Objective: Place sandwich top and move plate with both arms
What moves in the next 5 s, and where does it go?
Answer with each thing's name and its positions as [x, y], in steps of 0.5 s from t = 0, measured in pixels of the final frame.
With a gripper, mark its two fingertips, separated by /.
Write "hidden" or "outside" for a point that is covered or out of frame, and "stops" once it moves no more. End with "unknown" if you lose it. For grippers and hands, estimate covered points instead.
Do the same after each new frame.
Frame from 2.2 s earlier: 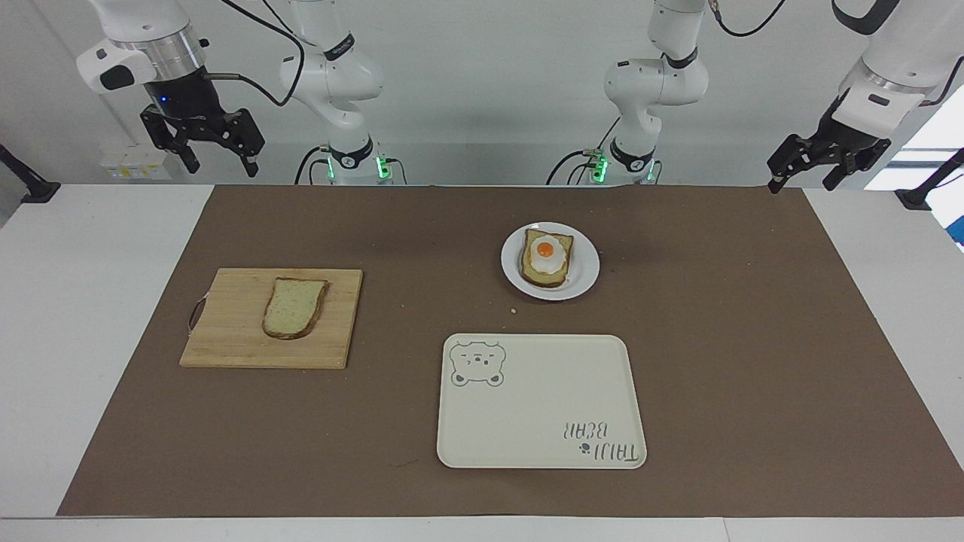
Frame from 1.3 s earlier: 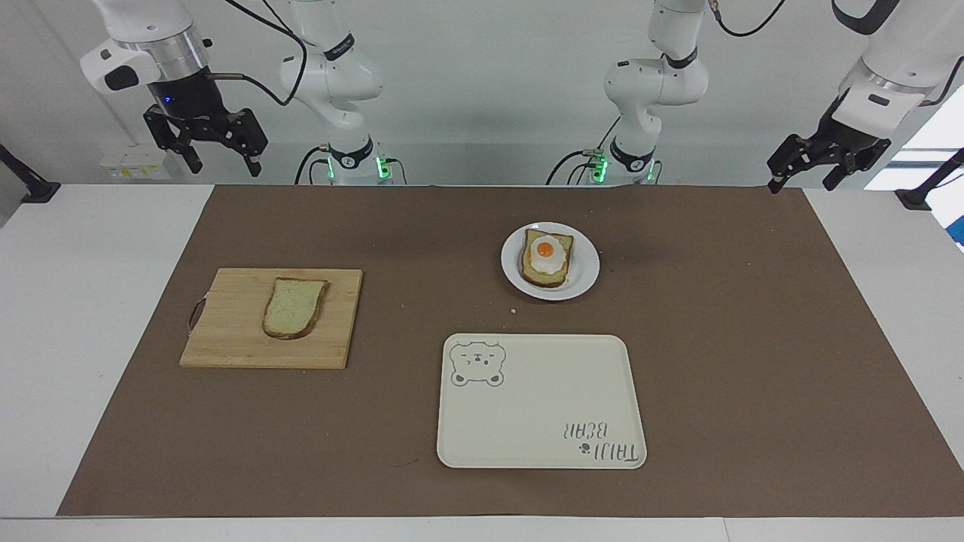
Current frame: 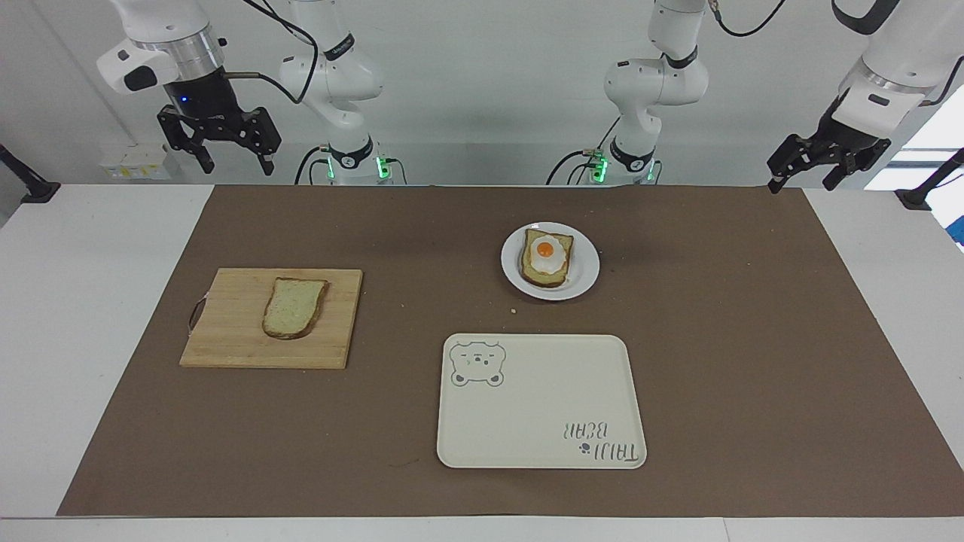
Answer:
robot's right gripper: [211, 169]/[267, 171] [210, 171]/[265, 174] [211, 172]/[266, 175] [207, 202]/[259, 204] [209, 253]/[259, 254] [225, 291]/[268, 291] [243, 299]/[282, 299] [252, 305]/[290, 304] [256, 305]/[287, 303] [271, 306]/[280, 305] [270, 309]/[273, 308]

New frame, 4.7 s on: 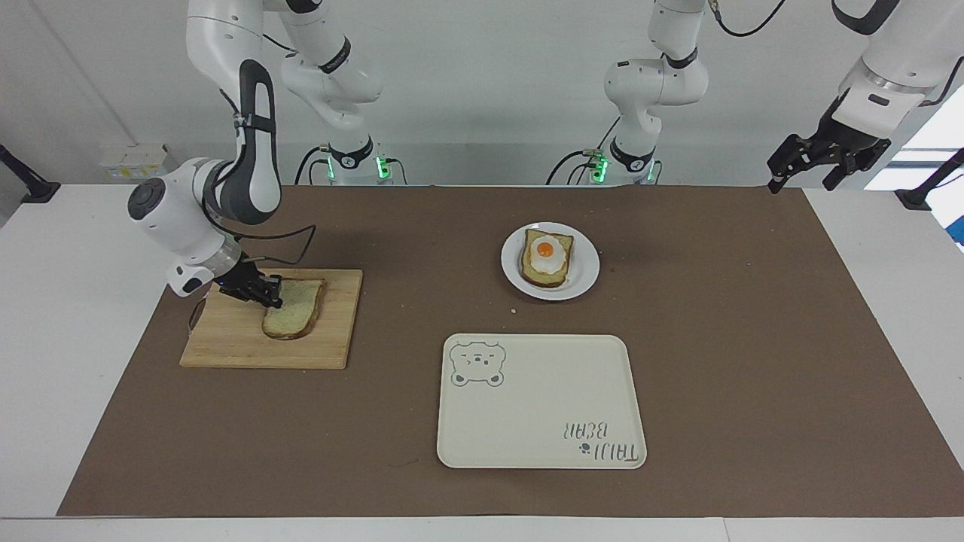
plain bread slice: [292, 307] [290, 312] [286, 303] [285, 285] [315, 276] [408, 258] [472, 245] [506, 239] [535, 242] [552, 246] [553, 249]
robot's left gripper: [776, 189]/[826, 185] [776, 189]/[826, 185] [776, 189]/[826, 185] [776, 189]/[826, 185] [776, 189]/[826, 185] [771, 189]/[822, 186] [755, 187]/[803, 188] [751, 185]/[798, 187] [744, 184]/[790, 188] [745, 185]/[788, 192] [740, 197]/[779, 209]
robot's right gripper: [271, 306]/[279, 306] [269, 309]/[272, 309] [260, 291]/[263, 290] [265, 275]/[268, 274] [322, 272]/[324, 271] [381, 261]/[384, 260] [446, 244]/[449, 243] [487, 236]/[490, 235] [517, 238]/[520, 237] [525, 242]/[528, 241] [530, 247]/[533, 246]

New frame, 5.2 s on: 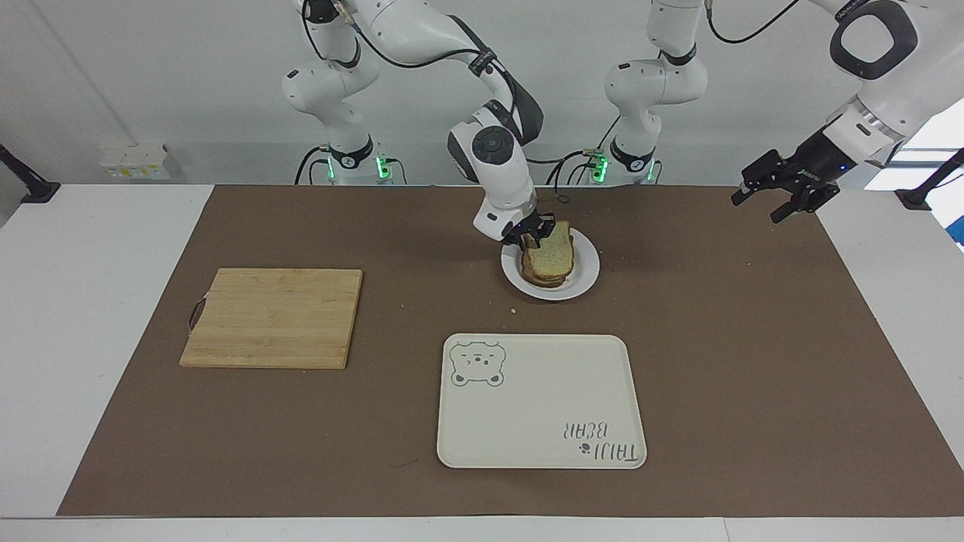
plain bread slice: [551, 250] [550, 250] [550, 250] [550, 250] [550, 250] [549, 250] [547, 250] [549, 252] [554, 257] [561, 265] [564, 304]
white round plate: [550, 262] [550, 262] [550, 262] [550, 262] [550, 262] [550, 262] [549, 261] [551, 262] [560, 267] [567, 276] [570, 314]
bread slice with fried egg: [547, 257] [547, 257] [547, 257] [547, 257] [547, 257] [547, 257] [547, 257] [550, 259] [557, 264] [563, 272] [566, 309]
robot's left gripper: [737, 201]/[774, 217] [703, 224]/[734, 242] [647, 251]/[674, 267] [595, 257]/[621, 271] [576, 255]/[599, 267] [574, 256]/[589, 264] [579, 261]/[582, 262] [585, 260]/[587, 262] [598, 265]/[600, 267] [608, 281]/[609, 282] [604, 319]/[606, 320]
robot's right gripper: [524, 248]/[537, 246] [492, 262]/[531, 255] [421, 252]/[465, 248] [359, 240]/[406, 239] [305, 228]/[354, 228] [274, 210]/[325, 212] [231, 182]/[283, 184] [196, 164]/[251, 169] stops

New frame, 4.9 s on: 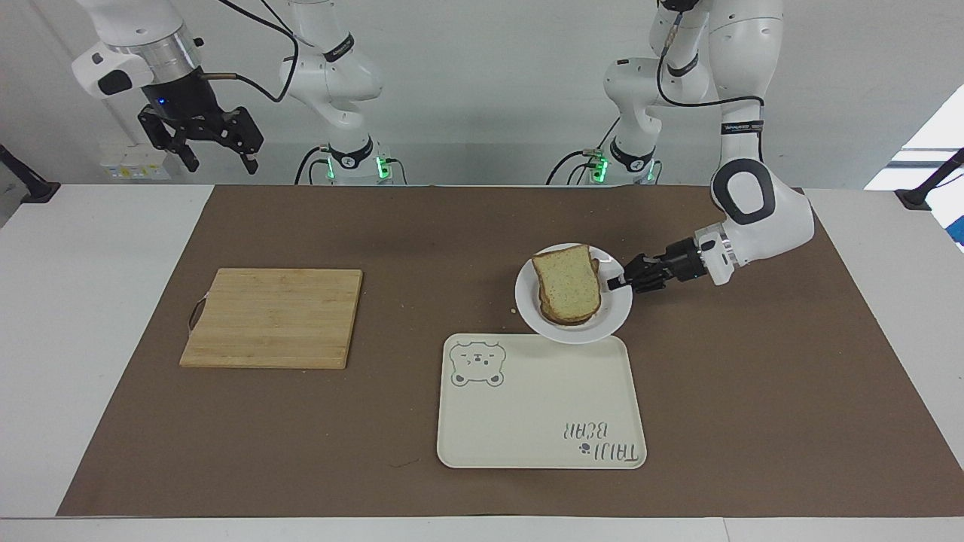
plain bread slice: [568, 283] [554, 346] [544, 366] [532, 380] [521, 384] stops
white round plate: [574, 294] [562, 357] [553, 376] [539, 391] [526, 396] stops
bread slice with fried egg: [569, 289] [557, 351] [547, 369] [534, 384] [523, 388] stops
robot's left gripper: [608, 308]/[609, 309] [602, 350]/[603, 351] [588, 373]/[590, 374] [567, 381]/[569, 382] [590, 385]/[608, 390] [637, 370]/[671, 372] [726, 327]/[769, 325] [749, 261]/[799, 259] [741, 220]/[793, 222] [762, 209]/[813, 209] [762, 210]/[814, 209]

